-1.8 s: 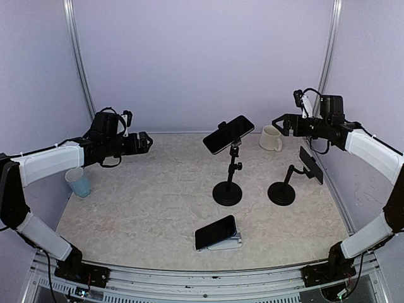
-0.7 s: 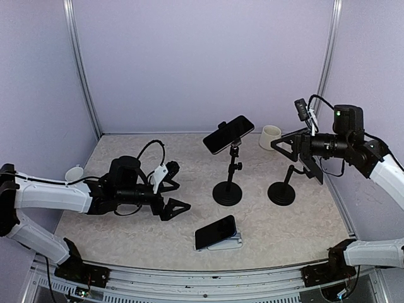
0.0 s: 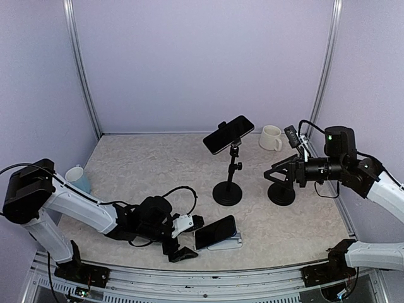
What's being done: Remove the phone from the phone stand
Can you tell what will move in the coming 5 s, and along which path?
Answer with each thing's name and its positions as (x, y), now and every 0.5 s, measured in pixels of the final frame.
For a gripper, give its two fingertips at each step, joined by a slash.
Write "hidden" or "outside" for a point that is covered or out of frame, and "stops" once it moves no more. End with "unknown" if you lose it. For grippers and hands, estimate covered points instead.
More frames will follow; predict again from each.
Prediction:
black smartphone: (215, 232) (215, 232) (208, 222) (198, 208) (198, 209) (198, 209) (198, 209) (196, 204) (183, 189) (143, 181) (126, 188)
white folding phone stand: (218, 240) (218, 240) (211, 230) (201, 217) stops
robot's left gripper: (191, 230)/(197, 255) (200, 230)/(204, 254) (195, 228)/(201, 246) (182, 215)/(195, 231) (179, 210)/(196, 229) (187, 205)/(203, 222) (191, 206)/(203, 220) (190, 203)/(203, 216) (178, 189)/(192, 199) (131, 179)/(147, 179) (116, 192)/(132, 190)
robot's right gripper: (265, 175)/(272, 168) (264, 177)/(271, 170) (263, 177)/(270, 171) (259, 179)/(266, 174) (255, 189)/(262, 185) (252, 196)/(259, 193) (251, 198)/(258, 195) stops

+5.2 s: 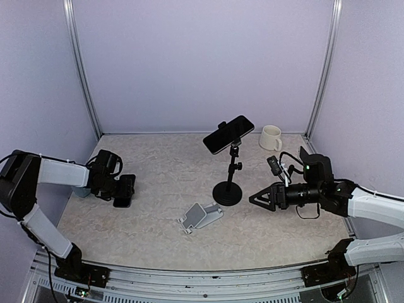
white folding phone stand: (201, 217) (201, 217) (201, 217) (201, 217) (201, 217) (202, 216) (200, 214) (177, 190) (153, 166) (141, 159) (134, 159)
robot's left gripper: (116, 192)/(132, 191) (115, 192)/(135, 192) (134, 177)/(155, 181) (169, 187)/(186, 203) (186, 206)/(200, 224) (194, 209)/(207, 226) (194, 207)/(204, 219) (175, 187)/(188, 197) (135, 161)/(150, 163) (128, 153)/(142, 152) (128, 155)/(141, 154)

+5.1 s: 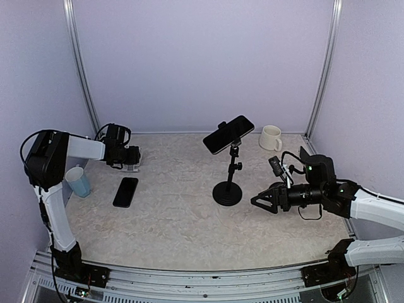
robot's left gripper: (126, 156)/(139, 156) (126, 156)/(141, 155) (124, 154)/(143, 153) (132, 133)/(153, 133) (140, 127)/(164, 130) (135, 123)/(159, 126) (134, 125)/(159, 128) (135, 125)/(160, 128) (139, 125)/(163, 129) (186, 138)/(206, 153) (209, 141)/(227, 159)
robot's right gripper: (252, 201)/(259, 196) (251, 201)/(259, 196) (251, 198)/(259, 193) (248, 177)/(256, 175) (240, 149)/(249, 155) (235, 142)/(245, 151) (231, 139)/(238, 147) (232, 139)/(237, 144) (232, 141)/(236, 145) (231, 144)/(235, 147) (230, 146)/(233, 148)

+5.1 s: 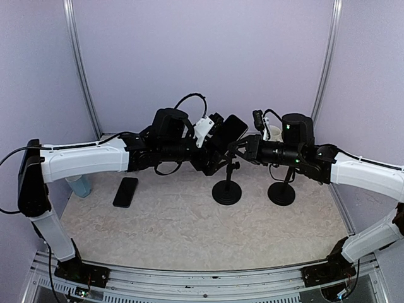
black smartphone: (225, 138) (221, 138) (215, 139) (212, 141) (210, 141) (215, 145) (219, 142) (205, 133) (171, 128) (156, 168) (161, 189)
tall black phone stand with round base: (227, 167) (224, 169) (216, 172) stops
robot's left gripper: (212, 142)/(230, 161) (212, 142)/(226, 155) (202, 145)/(218, 158) (199, 148)/(216, 158) (199, 148)/(214, 157) (208, 154)/(221, 164) (210, 157)/(222, 166) (220, 150)/(229, 161) (166, 138)/(183, 139) (147, 181)/(165, 181) (151, 198)/(169, 199)
robot's right gripper: (229, 147)/(233, 149) (225, 146)/(228, 147) (219, 148)/(222, 151) (219, 150)/(221, 152) (220, 151)/(223, 153) (222, 151)/(225, 153) (221, 153)/(224, 154) (222, 149)/(225, 151) stops

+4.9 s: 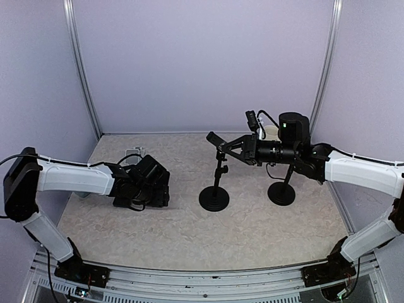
black smartphone: (160, 188) (165, 194) (166, 197) stops
robot's left gripper: (149, 198)/(168, 198) (155, 202)/(173, 202) (157, 202)/(175, 202) (158, 201)/(176, 202) (156, 200)/(179, 201) (161, 177)/(185, 179) (180, 162)/(199, 172) (189, 128)/(206, 134) (202, 138)/(210, 142) (206, 135)/(210, 137) (207, 134)/(209, 135)

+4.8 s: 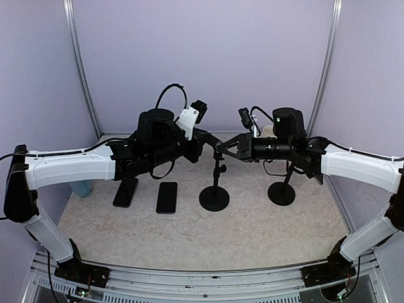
tall black phone stand with round base: (215, 174) (214, 170) (211, 159) (198, 142) (180, 135) (172, 137) stops
robot's left gripper: (207, 135)/(209, 136) (204, 127)/(206, 128) (202, 117)/(204, 118) (185, 102)/(186, 102) (165, 96)/(167, 96) (158, 100)/(159, 101) (149, 96)/(165, 99) (142, 90)/(166, 95) (153, 101)/(178, 113) (190, 149)/(209, 170) (204, 168)/(220, 190)
robot's right gripper: (220, 148)/(223, 150) (226, 145)/(238, 148) (233, 147)/(246, 150) (235, 147)/(248, 149) (236, 146)/(249, 149) (236, 146)/(249, 149) (238, 143)/(250, 144) (260, 129)/(273, 130) (300, 133)/(317, 137) (311, 142)/(324, 151) (311, 145)/(320, 155)

